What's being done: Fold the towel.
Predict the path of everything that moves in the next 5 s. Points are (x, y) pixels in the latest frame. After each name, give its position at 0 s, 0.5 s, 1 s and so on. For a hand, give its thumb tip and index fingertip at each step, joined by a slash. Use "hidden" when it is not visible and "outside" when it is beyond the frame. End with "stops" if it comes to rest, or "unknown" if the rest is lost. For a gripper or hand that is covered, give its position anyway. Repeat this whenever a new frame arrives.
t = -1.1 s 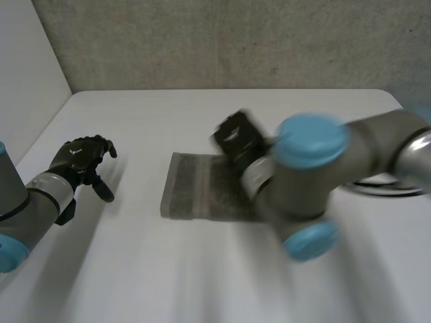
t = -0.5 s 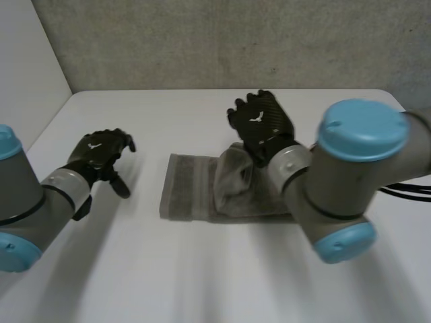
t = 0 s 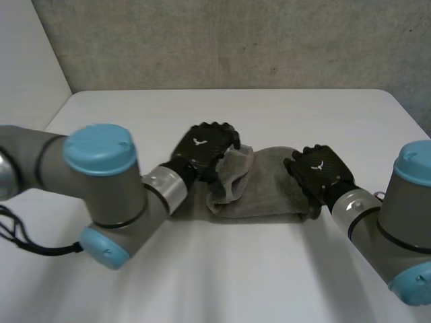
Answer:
gray towel: (232, 184) (232, 184) (232, 184) (232, 184) (232, 184) (232, 186) (242, 190) (252, 194) (259, 201) (240, 203) (243, 205)
left robot hand: (221, 195)/(237, 147) (196, 200)/(208, 168) (172, 204)/(179, 190) (172, 197)/(176, 175) (193, 196)/(199, 183) (162, 217)/(166, 203) (159, 213)/(160, 186) (155, 208)/(153, 168) (155, 193)/(152, 148) (169, 179)/(167, 132) (211, 214)/(213, 166)
right robot hand: (314, 215)/(287, 163) (312, 223)/(285, 171) (310, 230)/(284, 178) (310, 232)/(282, 180) (311, 235)/(282, 184) (313, 229)/(286, 179) (323, 226)/(299, 182) (333, 222)/(312, 186) (310, 232)/(282, 195) (230, 249)/(196, 206) (265, 210)/(244, 155)

